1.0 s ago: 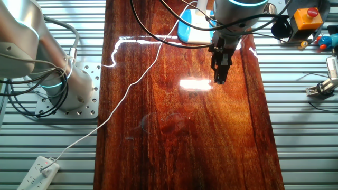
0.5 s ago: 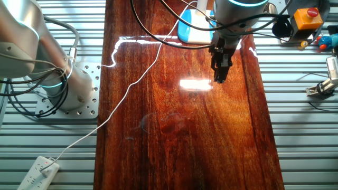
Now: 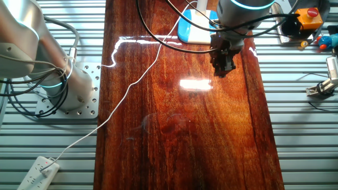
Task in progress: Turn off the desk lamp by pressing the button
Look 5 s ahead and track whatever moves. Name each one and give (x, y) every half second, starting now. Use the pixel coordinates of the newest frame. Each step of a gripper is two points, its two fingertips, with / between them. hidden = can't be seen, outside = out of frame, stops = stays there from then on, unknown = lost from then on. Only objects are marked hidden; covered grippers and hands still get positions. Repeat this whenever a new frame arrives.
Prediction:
gripper: (213, 62)/(217, 75) (214, 68)/(215, 69) (215, 69)/(215, 69) (215, 68)/(215, 68) (218, 68)/(218, 68) (225, 68)/(225, 68) (232, 69)/(232, 69) (229, 65)/(229, 65) (228, 67)/(228, 67) stops

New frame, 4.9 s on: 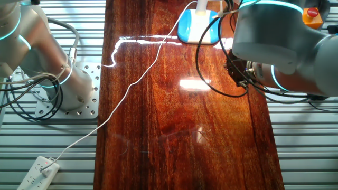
gripper: (226, 67)/(226, 67) (226, 67)/(226, 67) (226, 65)/(226, 65) (222, 55)/(222, 55) (204, 42)/(204, 42) (200, 32)/(200, 32) (200, 31)/(200, 31) (200, 32)/(200, 32) (199, 33)/(199, 33) (199, 33)/(199, 33) (200, 30)/(200, 30)

